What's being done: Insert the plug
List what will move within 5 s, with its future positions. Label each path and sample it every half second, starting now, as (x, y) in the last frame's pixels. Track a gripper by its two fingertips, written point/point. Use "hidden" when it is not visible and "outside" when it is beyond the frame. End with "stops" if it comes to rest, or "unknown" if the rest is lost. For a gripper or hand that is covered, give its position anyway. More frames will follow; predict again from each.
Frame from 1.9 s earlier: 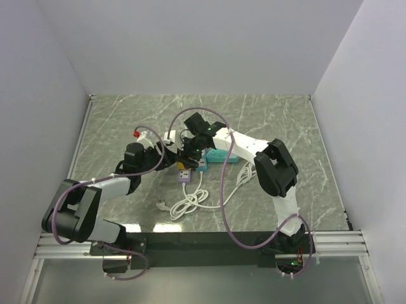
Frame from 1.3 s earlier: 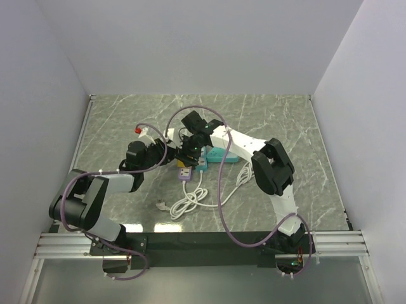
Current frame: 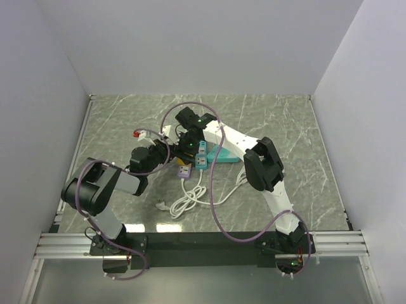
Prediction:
yellow cube adapter: (184, 158) (182, 159) (170, 157) (159, 154) (157, 153) (157, 150) (157, 150) (157, 150) hidden hidden hidden
purple power strip: (185, 162) (184, 163) (174, 163) (164, 161) stops
robot's left gripper: (179, 149)/(180, 148) (176, 150)/(178, 150) (156, 169)/(166, 164) (146, 172)/(157, 167) (144, 170)/(156, 165) (147, 160)/(159, 155) (162, 147)/(174, 144) (167, 147)/(178, 145) (166, 147)/(178, 145) (166, 145)/(177, 143) (172, 144)/(184, 144)
robot's right gripper: (185, 164)/(187, 152) (182, 166)/(186, 154) (171, 165)/(176, 153) (156, 160)/(162, 149) (149, 152)/(159, 137) (195, 140)/(212, 128) (245, 135)/(266, 139) (252, 139)/(271, 145) (252, 142)/(269, 147) (254, 143)/(267, 146) (255, 133)/(269, 135)

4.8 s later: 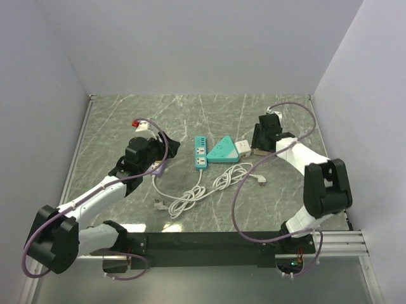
pink cube adapter: (261, 147) (245, 138) (224, 140) (211, 145) (207, 147) (205, 148) (206, 150) (204, 148) (202, 149) (205, 159) (206, 164)
robot's left gripper: (167, 144)/(179, 143) (176, 142)/(188, 144) (189, 144)/(202, 152) (192, 145)/(206, 157) (195, 144)/(210, 159) (198, 146)/(213, 160) (199, 147)/(211, 157) (204, 150)/(213, 160) (204, 150)/(205, 154) (207, 163)/(203, 166) (210, 168)/(204, 171)
robot's right gripper: (256, 144)/(270, 146) (246, 134)/(258, 134) (224, 143)/(235, 140) (212, 147)/(222, 143) (209, 148)/(218, 144) (204, 151)/(212, 146) (204, 151)/(212, 146) (220, 129)/(234, 120) (221, 166)/(233, 143) (209, 170)/(221, 144) (204, 175)/(217, 148)

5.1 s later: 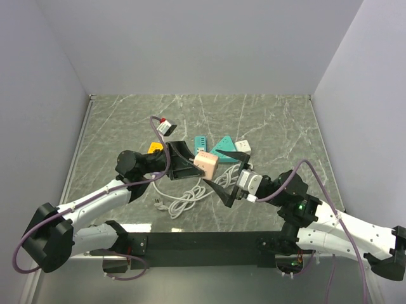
pink cube adapter: (206, 165) (204, 165) (207, 155) (206, 123) (200, 149) (200, 155) (200, 156) hidden hidden hidden hidden
robot's left gripper: (210, 169)/(204, 171) (209, 170)/(203, 172) (203, 155)/(202, 160) (171, 138)/(181, 143) (167, 142)/(182, 144) (169, 144)/(183, 146) (170, 144)/(184, 146) (170, 145)/(184, 147) (169, 146)/(183, 148) (169, 148)/(182, 150) (168, 150)/(181, 152)
robot's right gripper: (203, 177)/(215, 150) (201, 174)/(209, 153) (203, 165)/(213, 145) (206, 131)/(217, 113) (199, 156)/(204, 142) (202, 162)/(206, 149) (202, 161)/(205, 148) (199, 162)/(201, 148) (198, 162)/(200, 148) stops

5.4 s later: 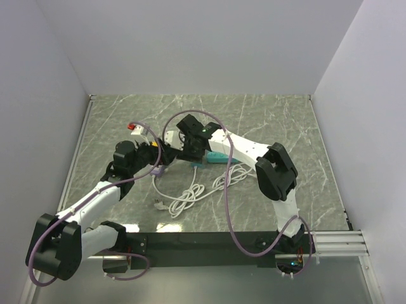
teal rectangular power strip: (197, 151) (194, 149) (187, 148) (181, 148) (177, 148) (176, 148) (173, 151) (175, 156) (178, 157) stops
robot's left gripper: (165, 149)/(179, 150) (161, 148)/(175, 148) (160, 146)/(174, 147) (159, 146)/(173, 147) (157, 145)/(171, 146) (155, 146)/(169, 146) (157, 148)/(171, 148) (156, 149)/(170, 149) (155, 145)/(170, 146) (170, 144)/(182, 150) (183, 153)/(198, 156)
robot's right gripper: (194, 161)/(196, 148) (192, 161)/(194, 147) (185, 162)/(188, 149) (177, 162)/(179, 149) (171, 162)/(174, 149) (170, 162)/(172, 149) (163, 162)/(168, 149) (165, 171)/(172, 154) (174, 174)/(182, 156) (189, 172)/(200, 155) (228, 135)/(248, 130)

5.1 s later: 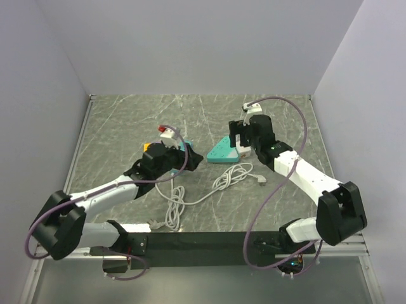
white cube adapter: (243, 148) (243, 148) (243, 148) (243, 148) (235, 152) (226, 155) (214, 164) (211, 167) (211, 170) stops
robot's left gripper: (187, 153)/(202, 156) (197, 149)/(213, 153) (195, 148)/(211, 153) (189, 146)/(205, 150) (183, 142)/(198, 147) (190, 152)/(198, 167) (199, 162)/(203, 178) (201, 163)/(206, 179) (204, 163)/(208, 179) (205, 164)/(209, 180) (209, 168)/(211, 181)
robot's right gripper: (231, 135)/(250, 131) (236, 145)/(255, 144) (238, 145)/(256, 143) (239, 151)/(252, 149) (239, 144)/(252, 139) (225, 159)/(229, 147) (215, 172)/(215, 160) (211, 176)/(211, 164) (211, 181)/(209, 168) stops

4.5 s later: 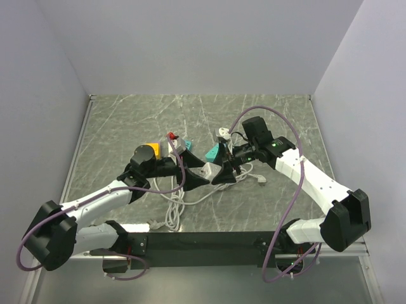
white cube adapter: (211, 172) (211, 171) (211, 168) (206, 160) (201, 157) (201, 162) (203, 163) (207, 160) (208, 157) (211, 153) (215, 141)
robot's left gripper: (205, 164)/(209, 180) (209, 169)/(211, 180) (209, 165)/(212, 176) (199, 151)/(201, 158) (199, 155)/(195, 161) (202, 160)/(196, 167) (203, 161)/(198, 167) (203, 153)/(203, 159) (201, 146)/(203, 154) (192, 139)/(199, 144) (178, 134)/(188, 138)
robot's right gripper: (211, 182)/(209, 169) (211, 182)/(209, 169) (213, 171)/(215, 152) (223, 168)/(232, 145) (206, 170)/(218, 144) (198, 173)/(211, 147) (198, 173)/(207, 152) (204, 169)/(213, 150) (204, 167)/(214, 149) (207, 162)/(218, 145) (212, 147)/(223, 134)

